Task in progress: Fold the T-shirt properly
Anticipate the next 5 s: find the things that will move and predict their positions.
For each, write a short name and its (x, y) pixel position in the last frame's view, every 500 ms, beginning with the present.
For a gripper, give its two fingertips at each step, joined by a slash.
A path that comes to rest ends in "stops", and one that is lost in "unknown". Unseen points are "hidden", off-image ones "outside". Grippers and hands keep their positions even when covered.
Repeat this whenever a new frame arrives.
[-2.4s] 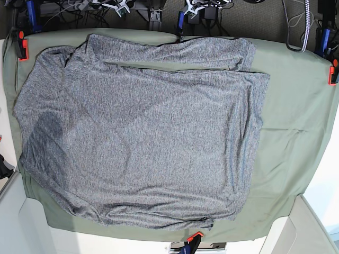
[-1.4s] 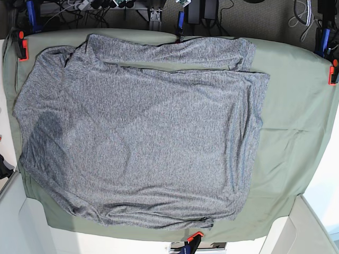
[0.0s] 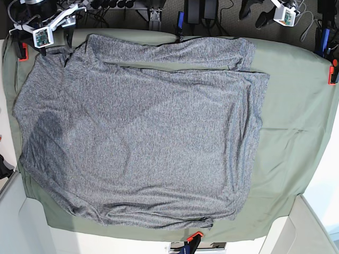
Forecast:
grey long-sleeved T-shirt: (142, 133) (142, 133) (142, 133) (142, 133) (142, 133) (142, 133) (142, 134) (142, 141) (142, 143) (141, 145) (141, 146)
robot's left gripper: (256, 26)/(239, 18) (273, 41)/(254, 31) (275, 52)/(255, 43) (253, 48)/(235, 37) (245, 52)/(228, 43) (246, 57)/(231, 49) (238, 50)/(237, 49) (264, 70)/(263, 70) (251, 96)/(250, 95) (262, 87)/(248, 80) (252, 74)/(250, 73)
robot's right gripper: (63, 46)/(42, 52) (40, 67)/(19, 68) (44, 67)/(25, 67) (44, 71)/(25, 70) (44, 70)/(26, 69) (45, 68)/(27, 69) (37, 70)/(36, 70) (21, 89)/(21, 89) (20, 106)/(19, 106) (31, 100)/(30, 100) (31, 99)/(30, 99)

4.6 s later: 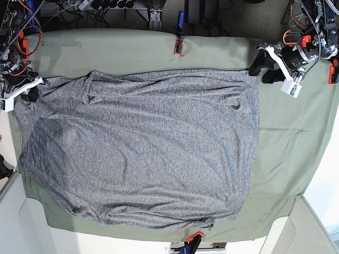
grey long-sleeved T-shirt: (141, 146) (141, 146) (142, 155) (142, 164) (141, 165) (141, 165) (141, 165) (141, 165) (141, 165) (144, 164) (148, 162)
robot's left gripper: (263, 81)/(249, 73) (252, 74)/(251, 74) (269, 94)/(269, 94) (277, 127)/(276, 126) (267, 138)/(260, 134) (268, 134)/(256, 128) (256, 110)/(245, 107) (253, 104)/(242, 102) (253, 117)/(241, 117) (248, 129)/(247, 129) (266, 130)/(265, 130)
robot's right gripper: (31, 100)/(30, 100) (31, 99)/(30, 99) (28, 112)/(27, 112) (24, 132)/(24, 132) (26, 136)/(26, 135) (22, 137)/(9, 130) (36, 113)/(25, 105) (38, 123)/(27, 113) (39, 126)/(29, 115) (36, 122)/(32, 117) (44, 122)/(43, 122)

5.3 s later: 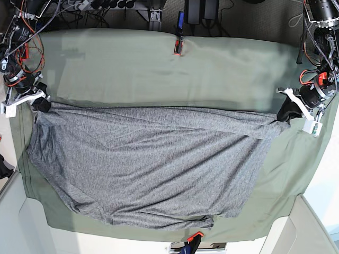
grey long-sleeved T-shirt: (149, 161) (155, 135) (156, 125) (155, 124) stops
robot's left gripper: (278, 119)/(277, 118) (294, 90)/(293, 90) (295, 79)/(294, 79) (293, 78)/(288, 77) (300, 93)/(289, 89) (284, 112)/(272, 106) (276, 146)/(261, 141) (282, 165)/(268, 166) (262, 170)/(247, 171) (266, 179)/(250, 181) (264, 169)/(249, 170)
robot's right gripper: (42, 111)/(41, 111) (41, 80)/(40, 79) (37, 65)/(37, 65) (39, 67)/(33, 66) (22, 87)/(13, 85) (17, 145)/(7, 142) (40, 141)/(31, 138) stops

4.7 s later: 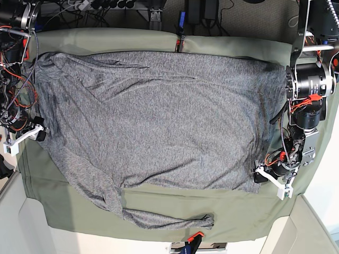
grey long-sleeved T-shirt: (154, 122) (154, 122) (154, 122) (154, 122) (152, 116) (150, 110) (148, 105) stops
robot's left gripper: (269, 178)/(253, 180) (261, 167)/(246, 168) (253, 167)/(251, 167) (254, 167)/(253, 167) (259, 149)/(258, 149) (275, 142)/(274, 142) (274, 136)/(265, 131) (269, 132)/(258, 127) stops
robot's right gripper: (41, 140)/(32, 137) (42, 140)/(33, 137) (36, 138)/(35, 138) (36, 136)/(35, 136) (28, 126)/(27, 126) (16, 114)/(16, 114) (19, 118)/(10, 116) (28, 176)/(17, 173) (72, 164)/(61, 163) (62, 167)/(51, 166) (83, 160)/(72, 160)

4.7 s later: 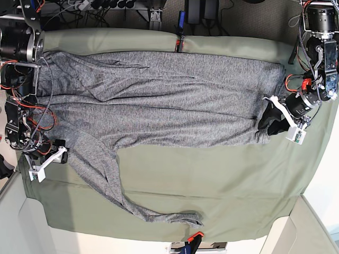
grey long-sleeved T-shirt: (148, 105) (149, 104) (150, 104) (150, 103) (151, 103) (151, 103) (152, 102) (152, 100) stops
robot's left gripper: (267, 132)/(257, 127) (267, 132)/(257, 126) (267, 132)/(257, 126) (267, 130)/(257, 125) (266, 127)/(256, 122) (265, 127)/(255, 122) (264, 128)/(254, 124) (264, 136)/(254, 131) (264, 147)/(254, 142) (206, 174)/(191, 165) (189, 168)/(175, 163)
robot's right gripper: (64, 162)/(53, 161) (87, 162)/(76, 161) (84, 162)/(83, 162) (85, 124)/(84, 124) (85, 156)/(66, 159) (118, 170)/(101, 170) (120, 167)/(119, 167) (168, 149)/(167, 149) (181, 117)/(163, 131) (87, 152)/(69, 152) (43, 128)/(27, 125)

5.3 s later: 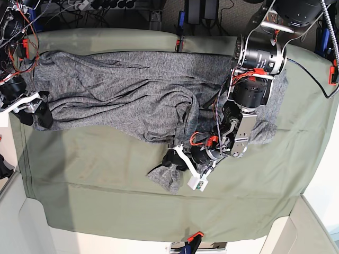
robot's left gripper: (176, 164)/(162, 159) (199, 185)/(198, 184) (230, 128)/(228, 128) (274, 134)/(263, 132) (279, 131)/(271, 133) (271, 134)/(265, 137) (273, 128)/(273, 128) (274, 112)/(267, 112) (294, 105)/(285, 106) (281, 98)/(274, 101) (274, 97)/(267, 99)

